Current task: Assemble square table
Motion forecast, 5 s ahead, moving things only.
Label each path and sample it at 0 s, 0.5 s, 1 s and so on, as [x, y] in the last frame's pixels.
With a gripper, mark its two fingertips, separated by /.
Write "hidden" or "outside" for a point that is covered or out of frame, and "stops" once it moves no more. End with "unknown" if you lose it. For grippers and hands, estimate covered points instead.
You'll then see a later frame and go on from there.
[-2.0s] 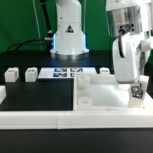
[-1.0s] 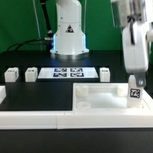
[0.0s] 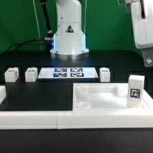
gripper: [149, 57]/[151, 64] [148, 57]/[151, 64] [135, 58]/[151, 61] [131, 60]/outside [101, 68]/[124, 68] [100, 69]/[124, 68] [101, 73]/[124, 70] [103, 72]/[125, 70] [102, 72]/[123, 70] [98, 71]/[118, 71] [97, 74]/[116, 75]

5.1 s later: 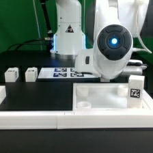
white tagged table leg: [105, 74] [105, 74] [102, 65] [98, 56] [96, 49] [90, 44] [85, 39] [82, 41] [78, 47] [76, 55] [83, 74]
gripper: [97, 74]/[116, 75] [98, 75]/[114, 76] [101, 75]/[110, 76] [100, 74]/[109, 75] [92, 49]/[101, 49] [88, 48]/[98, 48] [79, 38]/[90, 37] [77, 45]/[89, 44] [71, 45]/[85, 45] [67, 52]/[81, 52] [76, 71]/[90, 71]

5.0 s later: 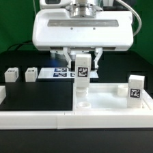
white square tabletop: [109, 98] [109, 98] [109, 98] [109, 98] [109, 98] [110, 97] [110, 97] [109, 97] [107, 97] [105, 97] [105, 97]
white tagged table leg: [136, 92] [136, 92] [136, 92] [136, 92] [136, 92] [136, 92] [136, 92] [135, 91] [134, 91] [133, 90] [133, 90]
white tagged table leg: [83, 74] [85, 82] [89, 85] [94, 84] [77, 76] [81, 80] [85, 85] [87, 88] [86, 89] [86, 90] [86, 91]
gripper: [76, 71]/[90, 71] [77, 78]/[91, 78] [82, 81]/[96, 81] [87, 80]/[100, 81] [72, 71]/[86, 71] [73, 77]/[87, 77] [79, 81]/[92, 81] [80, 86]/[94, 86] [76, 88]/[93, 88] [69, 88]/[99, 89] [69, 89]/[100, 89]

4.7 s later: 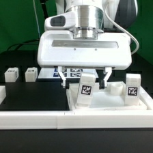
white square tabletop: [105, 97] [105, 97] [105, 97] [105, 97] [108, 97] [110, 98] stops
white tagged table leg: [133, 90] [133, 90] [133, 90] [133, 90] [135, 92] [137, 92] stops
gripper: [69, 88]/[100, 89] [73, 81]/[104, 80] [72, 88]/[102, 84] [70, 90]/[95, 87] [77, 89]/[90, 89] [81, 89]/[91, 91] [91, 89]/[90, 94] [83, 87]/[98, 95] [74, 90]/[101, 92] [77, 92]/[95, 92] [77, 92]/[86, 94]

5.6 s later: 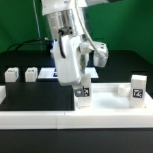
gripper: [82, 90]/[80, 95] [82, 88]/[90, 95] [77, 89]/[97, 92] [69, 92]/[98, 91] [77, 91]/[88, 92] [80, 91]/[81, 94] [81, 90]/[81, 95] [76, 90]/[92, 95] [71, 92]/[100, 91] [79, 92]/[91, 92] [81, 91]/[90, 94]

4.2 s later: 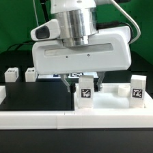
gripper: [73, 92]/[97, 91] [79, 91]/[91, 92] [86, 91]/[90, 97] [88, 88]/[93, 98] [78, 89]/[100, 95] [75, 92]/[105, 91] [80, 93]/[93, 93] [81, 92]/[92, 94] [86, 92]/[90, 96] [89, 92]/[88, 96] [88, 92]/[84, 97]

